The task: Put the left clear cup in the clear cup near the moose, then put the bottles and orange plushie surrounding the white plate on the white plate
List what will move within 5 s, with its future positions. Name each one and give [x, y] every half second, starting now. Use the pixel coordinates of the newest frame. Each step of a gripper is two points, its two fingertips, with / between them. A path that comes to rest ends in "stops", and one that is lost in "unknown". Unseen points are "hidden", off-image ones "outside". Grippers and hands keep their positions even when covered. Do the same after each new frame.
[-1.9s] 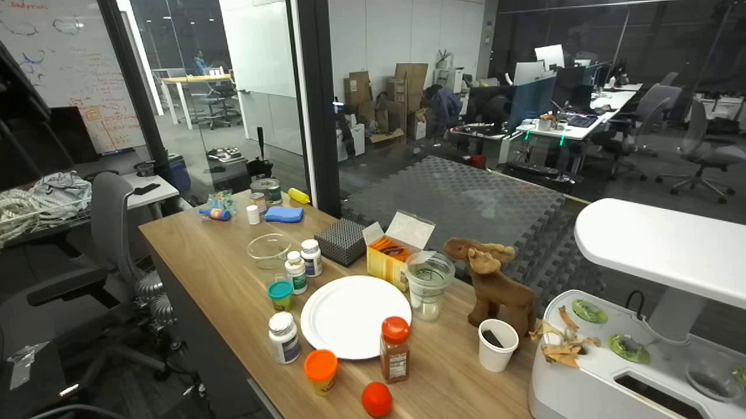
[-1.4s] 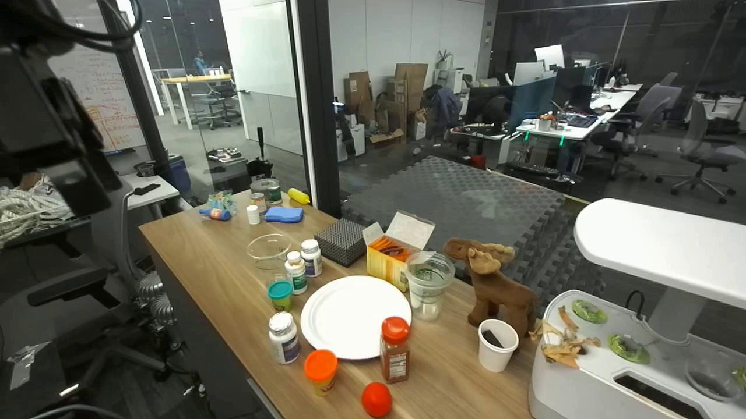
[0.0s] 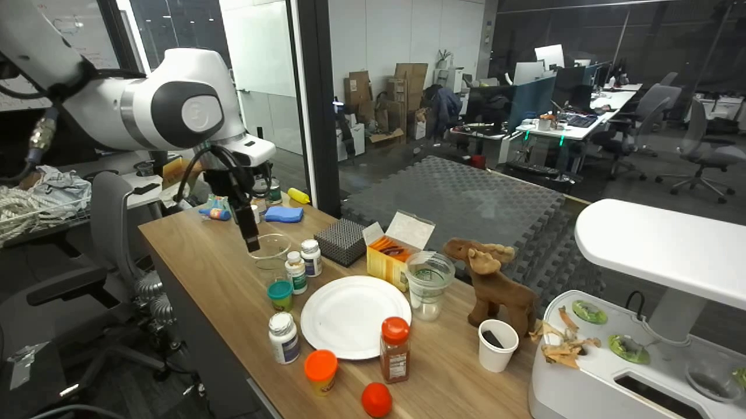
clear plastic cup: [272, 261] [272, 261] [272, 261] [272, 260] [270, 259] [260, 252] [291, 240] [332, 228] [373, 216] [394, 223] [411, 234]
gripper: [255, 248]/[246, 229] [273, 252]/[263, 235] [282, 264]/[274, 246] [274, 267]/[270, 255] [271, 262]/[270, 261] [264, 259]/[264, 258] [267, 234]/[266, 233] [310, 204]/[310, 203] [367, 218]/[367, 216] [389, 230]/[390, 228] [407, 236]/[408, 234]

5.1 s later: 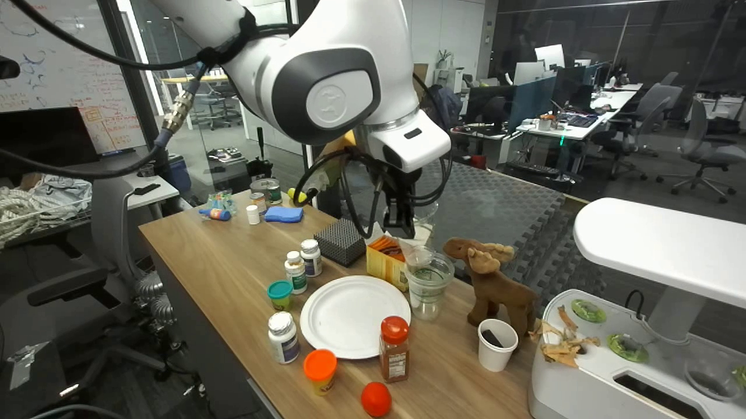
clear plastic cup: [414, 235] [420, 252] [425, 270] [427, 279] stops
gripper: [409, 239]/[409, 237] [411, 257]/[412, 255] [413, 260]/[416, 247] [401, 254]/[407, 222] [341, 226]/[337, 207] [324, 235]/[309, 226] [301, 224]/[275, 219] [293, 236]/[262, 232] [312, 238]/[280, 235] [319, 245]/[288, 242] [327, 251]/[296, 248]

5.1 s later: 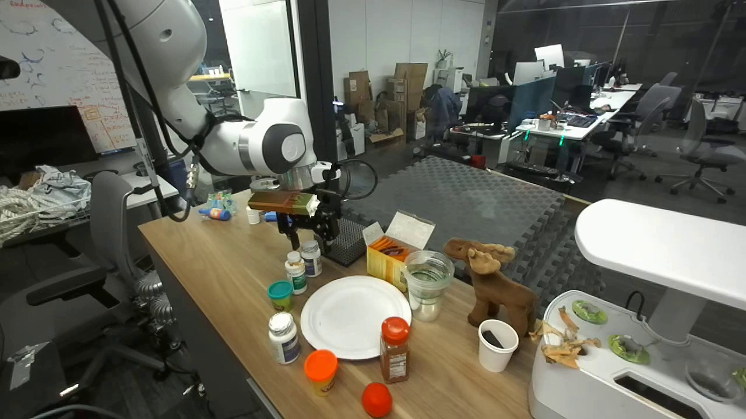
white bottle with purple label: [311, 258] [316, 259] [321, 254] [334, 263] [349, 274] [363, 284] [369, 289] [379, 292] stops
gripper: [328, 252]/[298, 248] [324, 254]/[308, 251] [327, 250]/[311, 248] [345, 239]/[329, 236] [356, 261]/[340, 257] [370, 278]/[355, 272] [375, 284]/[362, 274] [384, 290]/[373, 279] [392, 282]/[372, 262] [330, 243]/[311, 227] [284, 248]/[263, 234]

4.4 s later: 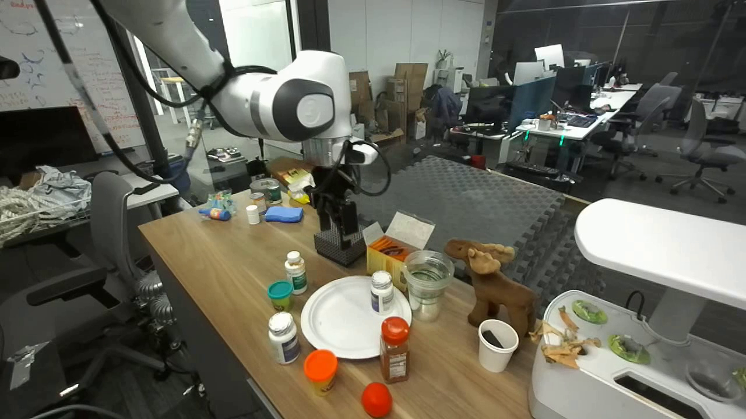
white bottle with green label: [296, 274] [296, 274] [296, 274] [296, 274] [296, 274] [298, 273] [306, 265] [326, 250] [341, 267] [351, 277] [360, 282]
gripper: [347, 249]/[328, 232] [285, 245]/[266, 230] [291, 256]/[270, 242] [301, 265]/[280, 250] [307, 265]/[290, 252] [304, 261]/[297, 256] [307, 252]/[300, 247] [332, 237]/[325, 232] [347, 257]/[340, 251] [356, 266]/[351, 259] [367, 271]/[362, 263]

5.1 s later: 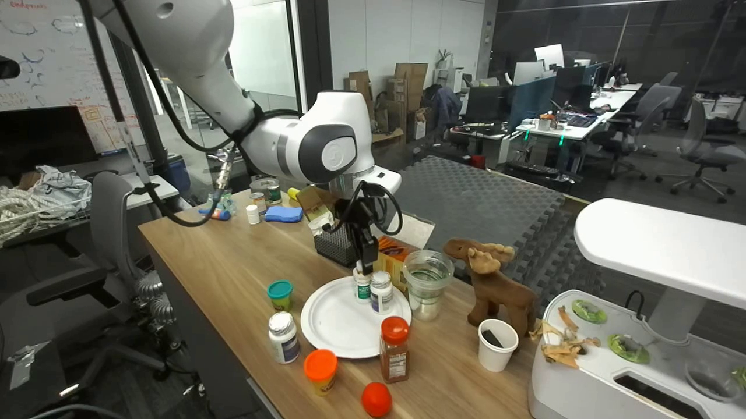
small yellow tub with teal lid: [281, 296] [281, 296] [281, 296] [281, 296] [281, 296] [281, 296] [285, 289] [291, 279] [302, 272] [323, 275] [334, 285]
gripper: [368, 272]/[361, 262] [372, 267]/[356, 247] [344, 261]/[329, 241] [286, 284]/[273, 262] [282, 296]/[271, 272] [282, 307]/[272, 282] [284, 303]/[278, 288] [288, 296]/[283, 282] [305, 274]/[299, 261] [325, 279]/[319, 265] [336, 292]/[331, 278]

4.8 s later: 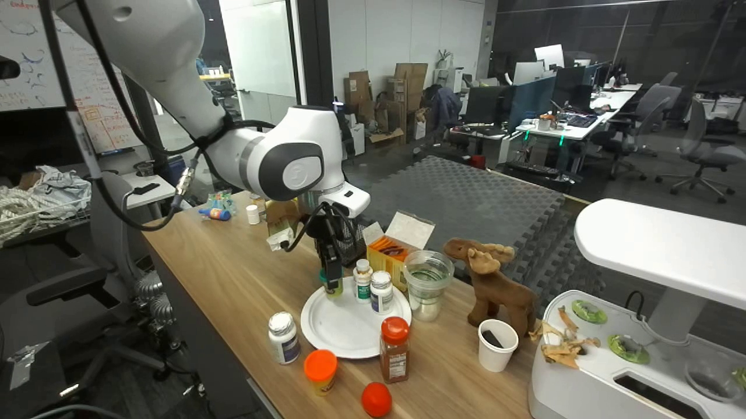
wide white bottle with dark label: [283, 338] [283, 338] [283, 338] [283, 338] [283, 338] [283, 338] [283, 338] [283, 337] [285, 332] [287, 328] [290, 314]
gripper: [333, 287]/[327, 273] [338, 296]/[332, 282] [340, 297]/[330, 274] [314, 301]/[309, 274] [265, 314]/[263, 284] [266, 318]/[258, 287] [273, 334]/[260, 301] [278, 338]/[265, 308] [279, 333]/[272, 316] [280, 330]/[274, 314] [284, 315]/[278, 301]

